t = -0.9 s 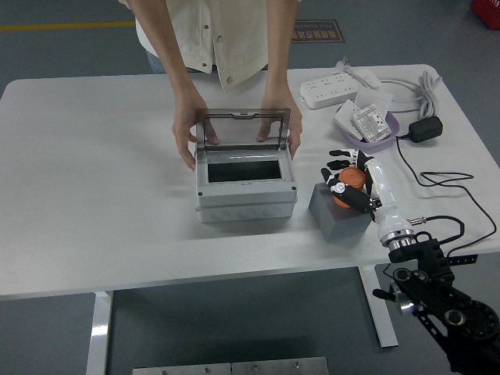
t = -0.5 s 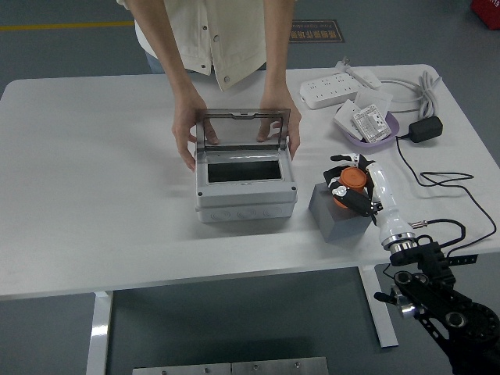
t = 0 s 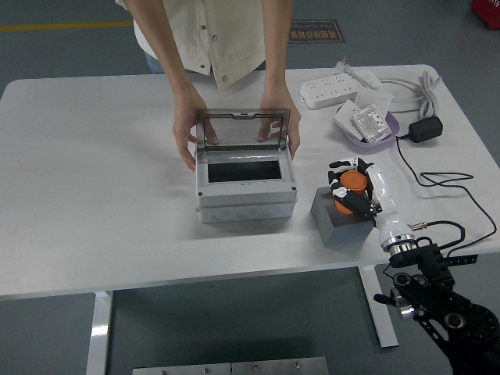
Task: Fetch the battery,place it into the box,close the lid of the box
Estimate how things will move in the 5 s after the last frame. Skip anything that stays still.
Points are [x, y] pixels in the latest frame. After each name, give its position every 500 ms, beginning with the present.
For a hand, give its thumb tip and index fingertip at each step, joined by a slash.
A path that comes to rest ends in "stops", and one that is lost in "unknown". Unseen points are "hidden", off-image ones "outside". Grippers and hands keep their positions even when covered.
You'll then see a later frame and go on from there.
orange cylindrical battery: [351, 193] [351, 193] [351, 190] [355, 162] [320, 148] [276, 142] [246, 146] [245, 157] [242, 155] [245, 163] [240, 169]
white and black robot hand: [330, 173]/[330, 166] [332, 174]/[330, 172] [333, 170]/[331, 169] [331, 138]/[330, 137] [290, 133]/[291, 131] [241, 134]/[246, 130] [213, 150]/[215, 136] [212, 164]/[214, 148] [209, 161]/[211, 147] [205, 168]/[205, 142] [200, 153]/[204, 121]

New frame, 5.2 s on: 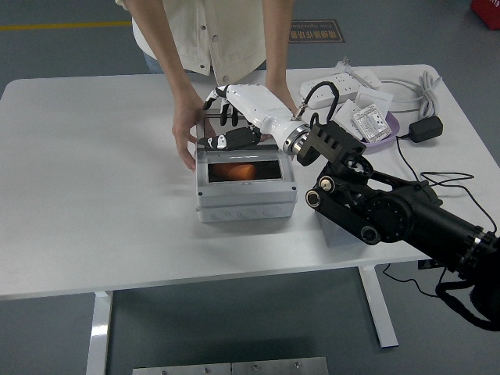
transparent hinged lid: [243, 130] [243, 130] [243, 130] [242, 130] [242, 132] [242, 142] [244, 165] [245, 166] [245, 166] [245, 165] [239, 138]
light gray box cover: [245, 172] [245, 172] [245, 172] [245, 172] [245, 172] [245, 172] [245, 172] [245, 172] [245, 172] [245, 172] [239, 146]
white and black robot hand: [198, 141]/[204, 109] [209, 108]/[215, 77] [218, 106]/[230, 82] [208, 105]/[226, 91] [206, 124]/[226, 112] [212, 140]/[232, 126] [216, 161]/[235, 145] [223, 155]/[242, 141] [295, 93]/[302, 83] [409, 125]/[382, 96] [435, 136]/[415, 102]
human hand on the left: [215, 143]/[194, 170] [215, 143]/[194, 170] [215, 143]/[194, 170] [215, 143]/[194, 170] [215, 143]/[194, 170] [215, 143]/[194, 170] [215, 143]/[194, 170] [215, 143]/[194, 170] [215, 143]/[194, 170] [214, 144]/[193, 173] [198, 129]/[186, 163]
human hand on the right: [260, 140]/[291, 158] [260, 140]/[291, 158] [260, 140]/[291, 158] [260, 140]/[291, 158] [260, 140]/[291, 158] [260, 140]/[291, 158] [260, 140]/[291, 158] [260, 140]/[291, 158] [260, 140]/[291, 158] [263, 140]/[293, 162] [270, 121]/[284, 150]

